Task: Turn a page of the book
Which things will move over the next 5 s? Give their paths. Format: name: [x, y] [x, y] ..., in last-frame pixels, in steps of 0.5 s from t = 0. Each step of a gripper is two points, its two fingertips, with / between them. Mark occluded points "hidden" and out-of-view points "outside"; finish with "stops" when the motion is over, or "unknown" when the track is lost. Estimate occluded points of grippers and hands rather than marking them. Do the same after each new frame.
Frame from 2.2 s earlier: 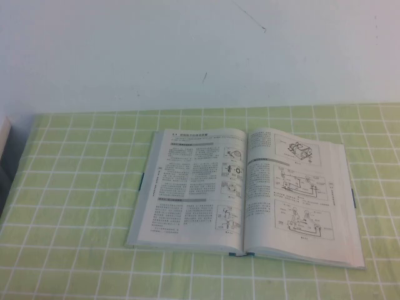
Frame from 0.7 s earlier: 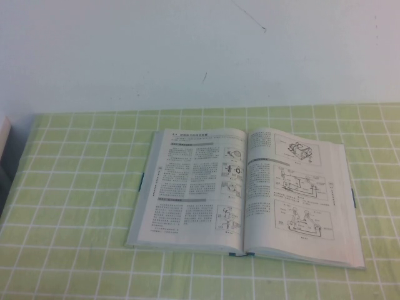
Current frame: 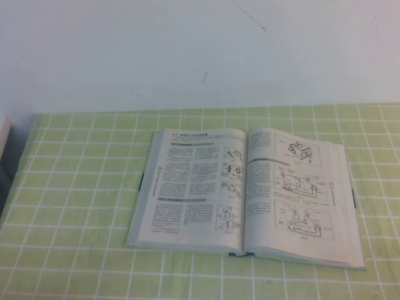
printed book page: [295, 195] [295, 195] [295, 195] [295, 195] [295, 195] [295, 195] [295, 195] [294, 195] [290, 192] stops
robot's left gripper: outside outside outside outside outside [48, 170]/[48, 170] [158, 157]/[158, 157] [185, 185]/[185, 185] stops
robot's right gripper: outside outside outside outside outside outside [370, 161]/[382, 159] [333, 163]/[347, 164] [325, 194]/[340, 198] [311, 197]/[322, 203] [303, 181]/[310, 188]

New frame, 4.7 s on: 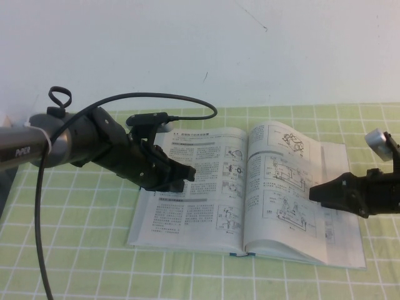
printed book page: [285, 189] [290, 192] [295, 195] [286, 189] [279, 185] [290, 192] [295, 195] [285, 189] [272, 182] [276, 184] [291, 193]
robot's right gripper: [308, 195]/[318, 201] [307, 183]/[315, 190] [331, 202]/[344, 205] [308, 203]/[320, 206] [288, 191]/[297, 198] [280, 175]/[285, 183] [327, 197]/[338, 202] [312, 200]/[324, 205] [285, 190]/[294, 196] [275, 171]/[282, 178] [284, 174]/[291, 180]

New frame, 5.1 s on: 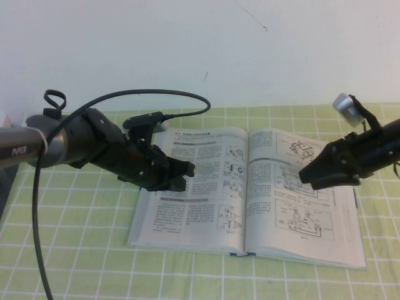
printed book page: [295, 195] [288, 189] [276, 181] [260, 173] [239, 174] [222, 171] [216, 169] [217, 168] [218, 167] [220, 164] [237, 160]
robot's left gripper: [188, 190]/[188, 190] [188, 189]/[188, 189] [188, 189]/[188, 189] [188, 189]/[188, 189] [188, 189]/[188, 189] [190, 188]/[190, 188] [194, 190]/[194, 190] [201, 167]/[201, 167] [206, 162]/[206, 162] [213, 164]/[213, 164] [225, 168]/[225, 168]
robot's right gripper: [298, 178]/[307, 184] [322, 201]/[335, 204] [288, 188]/[298, 193] [267, 167]/[273, 174] [248, 173]/[254, 179] [244, 153]/[250, 159] [233, 158]/[239, 164] [250, 181]/[254, 182] [277, 198]/[282, 197] [274, 200]/[276, 200] [256, 200]/[258, 199]

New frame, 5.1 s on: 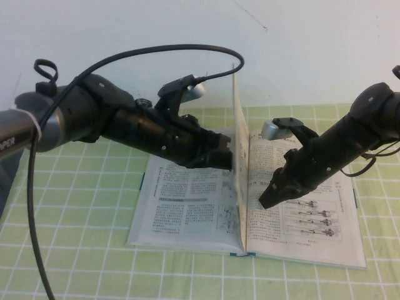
printed book page: [241, 159] [254, 157] [253, 157] [211, 177] [201, 183] [199, 186] [196, 188] stops
robot's left gripper: [237, 164]/[237, 164] [263, 153]/[263, 153] [285, 146]/[286, 146] [252, 169]/[252, 169] [221, 179]/[221, 179] [197, 189]/[197, 189] [187, 144]/[187, 144] outside outside outside outside
robot's right gripper: [261, 200]/[262, 200] [260, 199]/[262, 199] [259, 198]/[260, 197] [263, 200]/[263, 199] [279, 207]/[280, 207] [284, 204]/[284, 204] [315, 143]/[315, 143] outside outside outside outside

